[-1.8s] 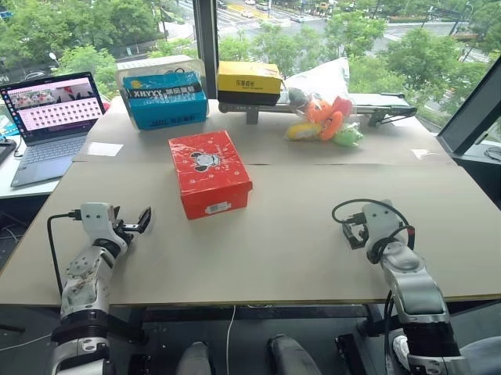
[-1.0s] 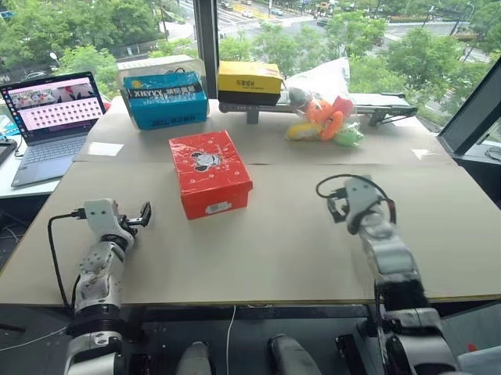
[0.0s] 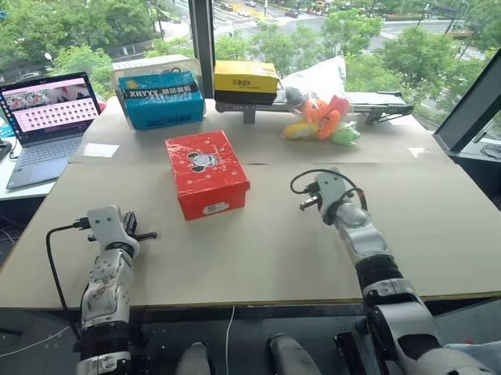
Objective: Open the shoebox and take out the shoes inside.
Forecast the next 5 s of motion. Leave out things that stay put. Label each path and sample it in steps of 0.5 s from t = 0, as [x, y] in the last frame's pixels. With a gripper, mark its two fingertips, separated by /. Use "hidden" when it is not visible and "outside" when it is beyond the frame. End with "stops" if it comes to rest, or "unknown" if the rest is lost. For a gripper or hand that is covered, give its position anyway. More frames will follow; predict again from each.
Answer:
red shoebox with hinged lid: [209, 174] [209, 173] [222, 182] [241, 197] [253, 208] [258, 212] [258, 212] [258, 212] [258, 212] [256, 210] [244, 201]
left gripper: [129, 213]/[133, 213] [170, 203]/[174, 203] [189, 210]/[193, 212] [202, 223]/[206, 226] [213, 228]/[215, 231] [182, 226]/[184, 229] [159, 216]/[160, 219] [162, 212]/[162, 215] [164, 211]/[164, 214] [160, 206]/[160, 209] [136, 180]/[136, 184]
right gripper: [315, 190]/[319, 188] [259, 186]/[263, 184] [261, 198]/[265, 196] [278, 221]/[281, 218] [288, 238]/[291, 235] [335, 231]/[337, 228] [342, 227]/[343, 224] [320, 231]/[321, 228] [308, 227]/[309, 225] [290, 219]/[290, 216] [241, 192]/[241, 189]

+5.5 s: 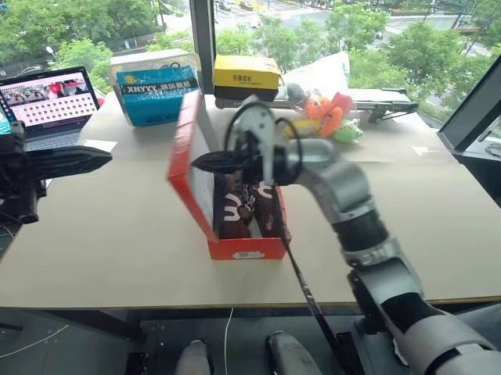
red shoebox with hinged lid: [233, 191] [221, 206] [222, 209] stops
small brown shoe: [269, 208] [269, 208] [269, 208] [269, 208] [270, 207] [270, 207] [269, 204] [263, 195] [265, 176] [296, 170] [342, 184]
left gripper: [111, 155]/[111, 159] [136, 191]/[136, 194] [153, 206]/[153, 209] [170, 213]/[170, 216] [181, 215]/[181, 218] [185, 211]/[185, 214] [188, 210]/[188, 213] [190, 210]/[190, 213] stops
right gripper: [192, 165]/[192, 162] [207, 167]/[208, 164] [242, 187]/[253, 177] [253, 204]/[267, 192] [257, 210]/[269, 199] [260, 209]/[268, 201] [261, 201]/[266, 195] [258, 185]/[263, 180] [262, 168]/[265, 163] [295, 164]/[298, 159] [345, 181]/[350, 176]

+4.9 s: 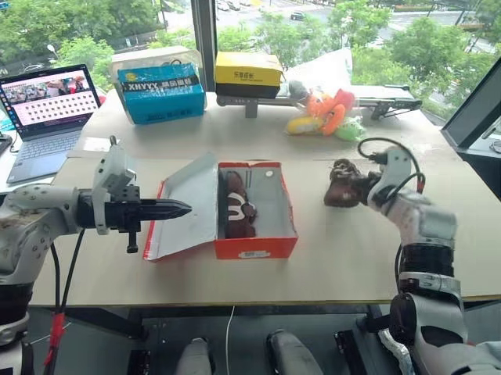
small brown shoe: [343, 184] [342, 183] [349, 185] [355, 186] [355, 186] [355, 186] [355, 186] [355, 186] [354, 187] stops
small brown shoe: [237, 206] [237, 206] [237, 206] [237, 206] [237, 206] [237, 206] [241, 199] [256, 170] [333, 152] [407, 172] [391, 187]
right gripper: [346, 180]/[350, 176] [347, 184]/[357, 173] [297, 185]/[315, 173] [246, 191]/[267, 181] [240, 217]/[252, 207] [233, 212]/[241, 208] [236, 205]/[241, 202] [250, 178]/[254, 175] [326, 158]/[329, 154] [402, 173]/[406, 168] [387, 184]/[396, 178]

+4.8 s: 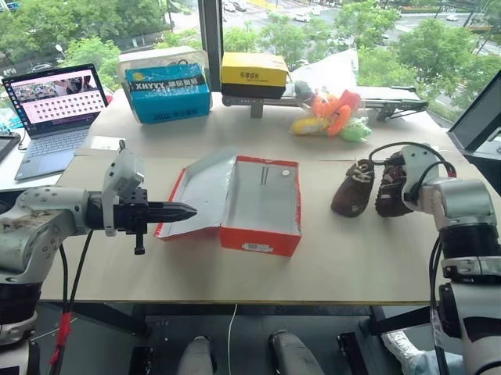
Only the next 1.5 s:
small brown shoe: [395, 186] [386, 189] stops
left gripper: [197, 210]/[197, 213] [197, 210]/[197, 213] [198, 199]/[198, 202] [124, 183]/[127, 186]
right gripper: [392, 185]/[397, 180] [378, 183]/[395, 175] [396, 147]/[420, 142] [319, 204]/[342, 195]

